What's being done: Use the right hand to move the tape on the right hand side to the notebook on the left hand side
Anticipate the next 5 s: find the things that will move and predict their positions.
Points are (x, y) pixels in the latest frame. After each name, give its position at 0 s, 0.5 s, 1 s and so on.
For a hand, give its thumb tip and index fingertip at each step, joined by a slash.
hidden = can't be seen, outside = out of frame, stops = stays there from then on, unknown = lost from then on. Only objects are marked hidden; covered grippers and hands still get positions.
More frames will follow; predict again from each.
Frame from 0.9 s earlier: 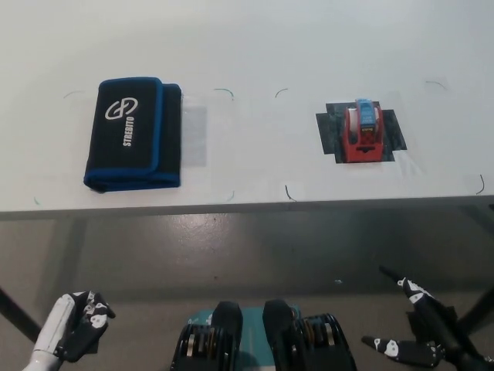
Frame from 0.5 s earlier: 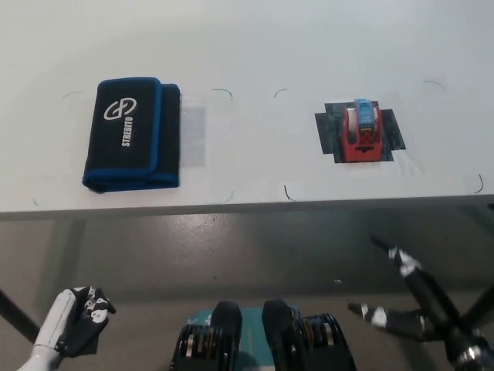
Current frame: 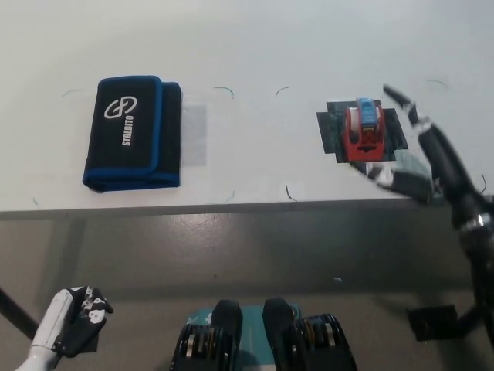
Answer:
red tape dispenser: (363, 131) (363, 131) (363, 131) (363, 131) (363, 131) (363, 131) (349, 134) (304, 145) (241, 161) (206, 174) (202, 176)
left robot hand: (96, 290)/(113, 311) (95, 291)/(111, 314) (94, 290)/(110, 312) (90, 289)/(107, 310) (87, 292)/(105, 312) (86, 287)/(104, 307) (86, 284)/(104, 305) (88, 280)/(106, 301) (91, 273)/(109, 295) (97, 270)/(114, 292) (96, 275)/(113, 297)
right robot hand: (350, 162)/(384, 87) (340, 70)/(367, 15) (326, 15)/(344, 0) (326, 35)/(344, 12) (349, 57)/(368, 32) (353, 95)/(371, 78) (336, 107)/(354, 91) (288, 114)/(305, 97) (227, 122)/(238, 111) (187, 134)/(199, 122) (209, 124)/(223, 109)

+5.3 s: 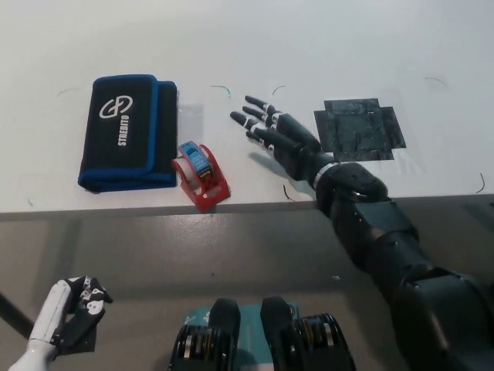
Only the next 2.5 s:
left robot hand: (95, 279)/(112, 301) (95, 280)/(112, 301) (94, 279)/(111, 300) (97, 282)/(114, 304) (100, 291)/(117, 313) (100, 293)/(117, 315)
right robot hand: (231, 114)/(245, 97) (286, 141)/(301, 102) (349, 225)/(372, 156) (369, 276)/(394, 202) (363, 289)/(391, 222) (355, 304)/(381, 229)

